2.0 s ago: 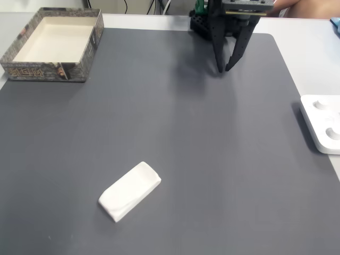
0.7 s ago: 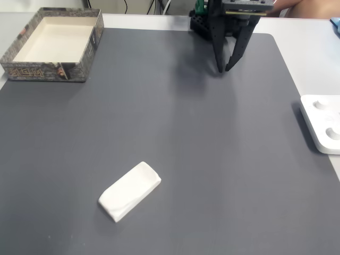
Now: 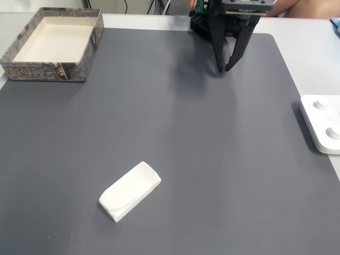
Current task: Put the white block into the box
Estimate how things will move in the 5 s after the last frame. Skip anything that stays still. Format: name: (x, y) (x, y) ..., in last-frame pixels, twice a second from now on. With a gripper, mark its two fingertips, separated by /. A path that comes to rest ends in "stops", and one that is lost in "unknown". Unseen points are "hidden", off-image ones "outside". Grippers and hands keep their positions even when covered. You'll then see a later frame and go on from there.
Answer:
black robot gripper: (221, 72)/(227, 71) (223, 72)/(228, 71) (219, 56)/(225, 55) (206, 51)/(212, 50) (188, 78)/(194, 78) (170, 114)/(177, 115) (155, 142)/(163, 144) (141, 160)/(149, 164) (128, 164)/(138, 170) (117, 167)/(127, 174) (116, 167)/(123, 171)

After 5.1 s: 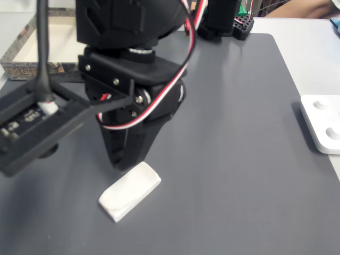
black robot gripper: (115, 167)/(122, 171) (116, 168)/(125, 174) (114, 166)/(141, 185) (112, 168)/(148, 192) (111, 171)/(149, 196) (111, 173)/(148, 198) (114, 174)/(149, 197) (114, 179)/(149, 203) (112, 186)/(150, 212) (112, 186)/(144, 210) (115, 184)/(140, 205)

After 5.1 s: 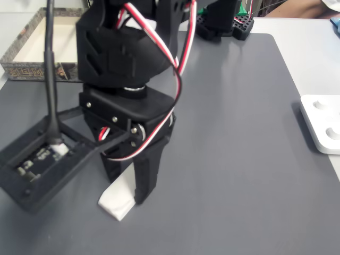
white block: (127, 190) (129, 185) (125, 161) (114, 100) (100, 49) (82, 22) (62, 6) (59, 17) (55, 29) (52, 37) (54, 42)
black robot gripper: (115, 183)/(139, 204) (117, 179)/(138, 198) (112, 155)/(134, 173) (100, 94)/(123, 111) (87, 44)/(108, 58) (70, 18)/(88, 31) (50, 2)/(67, 15) (48, 15)/(69, 25) (44, 27)/(66, 36) (41, 36)/(63, 44) (43, 41)/(66, 48)

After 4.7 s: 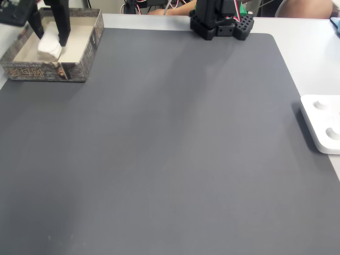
white block: (52, 40) (55, 44) (60, 50) stops
black robot gripper: (41, 39)/(63, 46) (45, 43)/(67, 50) (42, 44)/(70, 52) (33, 27)/(63, 38) (93, 23)/(105, 26) (162, 39)/(168, 39) (200, 57)/(207, 57) (215, 68)/(221, 67) (223, 74)/(230, 72) stops

